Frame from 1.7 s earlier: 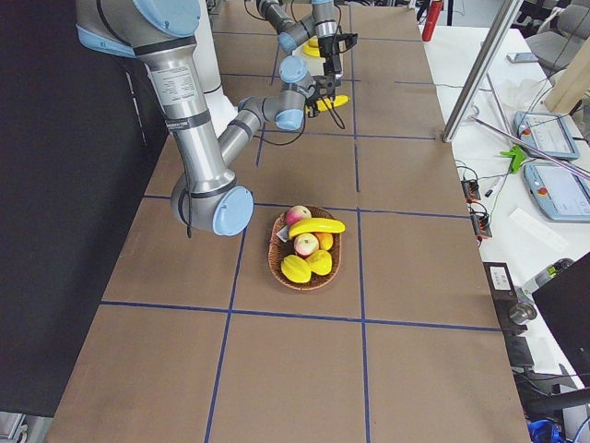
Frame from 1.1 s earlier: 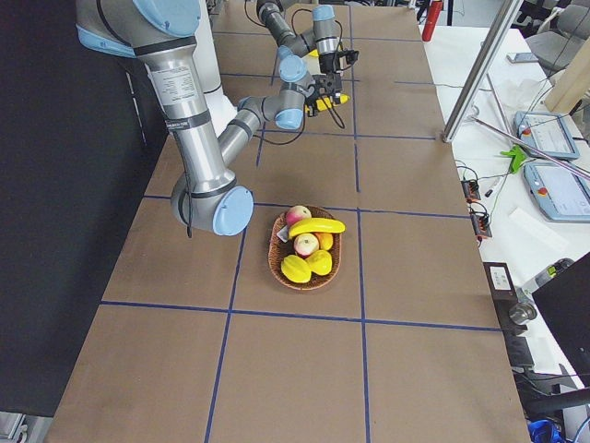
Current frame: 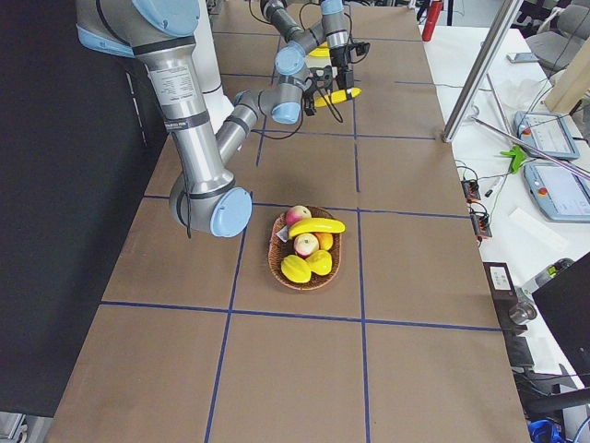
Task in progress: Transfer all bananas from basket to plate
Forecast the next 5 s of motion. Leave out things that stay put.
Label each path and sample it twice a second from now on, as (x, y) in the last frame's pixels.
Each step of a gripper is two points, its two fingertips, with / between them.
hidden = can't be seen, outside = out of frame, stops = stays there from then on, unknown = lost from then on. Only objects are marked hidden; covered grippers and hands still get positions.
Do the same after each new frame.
yellow banana: (337, 97) (345, 79) (342, 69) (332, 64) (322, 58) stops
robot's left gripper: (347, 102)/(349, 101) (355, 81)/(358, 82) (340, 55)/(342, 58) (331, 51)/(332, 54) (331, 49)/(333, 59) (338, 52)/(340, 61) (339, 59)/(342, 67) (335, 66)/(338, 73) stops
robot's right gripper: (313, 89)/(314, 111) (314, 85)/(314, 109) (323, 98)/(321, 121) (327, 106)/(325, 129) (329, 110)/(327, 133) (320, 144)/(321, 168) (313, 186)/(316, 209) (311, 209)/(314, 231) (308, 215)/(311, 234) (309, 219)/(311, 233) (312, 220)/(313, 229)

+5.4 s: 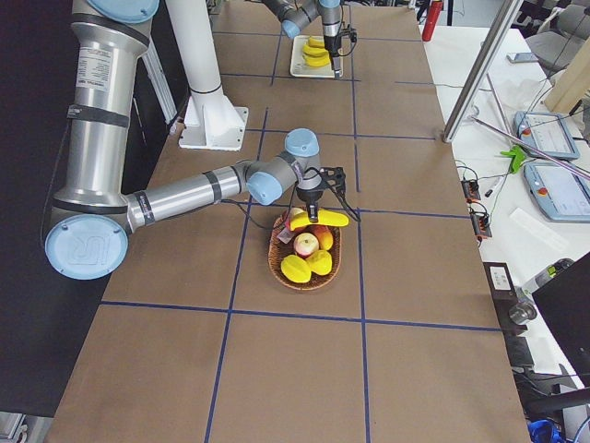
yellow banana: (319, 219) (327, 183) (334, 147) (339, 115) (328, 106) (321, 100) (320, 99) (320, 97) (321, 90) (323, 79) (326, 67)
robot's left gripper: (335, 70)/(338, 78) (334, 71)/(338, 79) (334, 76)/(340, 80) (335, 78)/(343, 76) (336, 85)/(346, 81) (335, 95)/(346, 91) (325, 103)/(334, 100) (327, 106)/(331, 104) (332, 103)/(336, 101) (344, 90)/(347, 90) (333, 65)/(335, 68)
robot's right gripper: (314, 210)/(315, 220) (323, 174)/(324, 185) (335, 126)/(335, 136) (325, 105)/(325, 115) (314, 95)/(313, 105) (310, 92)/(310, 102) (310, 91)/(309, 101) (310, 91)/(310, 101) (309, 80)/(309, 105) (314, 86)/(314, 111) (330, 115)/(329, 139)

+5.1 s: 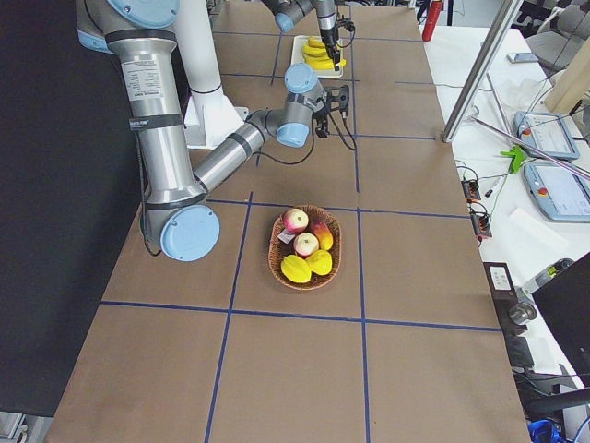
robot's left gripper: (330, 62)/(332, 66) (328, 60)/(330, 65) (332, 56)/(337, 65) (333, 54)/(337, 65) (339, 39)/(340, 51) (347, 10)/(344, 19) outside/(340, 2) outside/(333, 1) outside stops
robot's right gripper: (331, 122)/(332, 146) (334, 130)/(336, 153) (335, 130)/(337, 153) (339, 139)/(341, 161) (346, 168)/(352, 190) (345, 218)/(353, 244) (333, 267)/(342, 300) (331, 276)/(339, 309) (324, 292)/(329, 326) stops

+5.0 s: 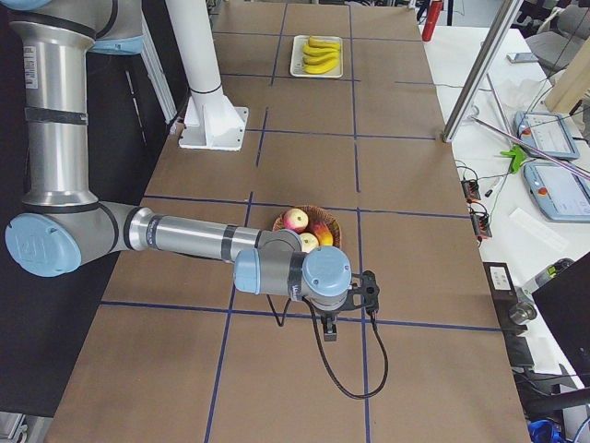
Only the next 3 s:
robot's right gripper: (327, 293)/(330, 329) (324, 282)/(323, 316) stops

